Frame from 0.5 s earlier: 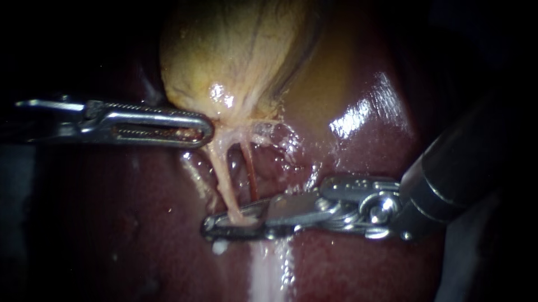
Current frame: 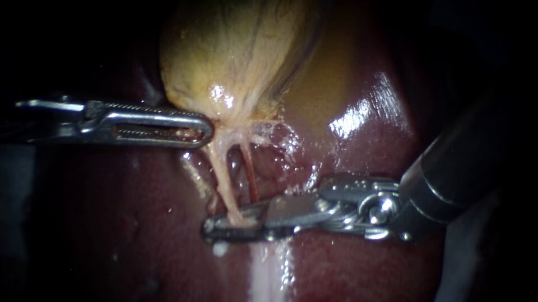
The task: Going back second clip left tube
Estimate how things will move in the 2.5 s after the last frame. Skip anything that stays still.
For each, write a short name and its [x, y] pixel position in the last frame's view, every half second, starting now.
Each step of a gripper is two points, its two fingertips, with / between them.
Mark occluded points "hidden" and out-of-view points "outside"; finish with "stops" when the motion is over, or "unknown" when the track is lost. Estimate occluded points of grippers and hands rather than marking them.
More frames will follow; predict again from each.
white surgical clip: [233, 226] [235, 223] [238, 220] [241, 221] [243, 222] [246, 223]
pale cystic duct: [224, 183] [226, 182] [228, 182] [236, 181] [244, 181] [252, 180]
left gripper: [209, 128]/[211, 135] [209, 128]/[211, 136] [209, 129]/[211, 137] [223, 128]/[224, 135] [236, 126]/[237, 134] [249, 125]/[250, 133]
right gripper: [206, 223]/[204, 236] [227, 211]/[217, 237] [247, 198]/[230, 239] [273, 181]/[263, 227] [300, 164]/[295, 216] [326, 147]/[327, 204]

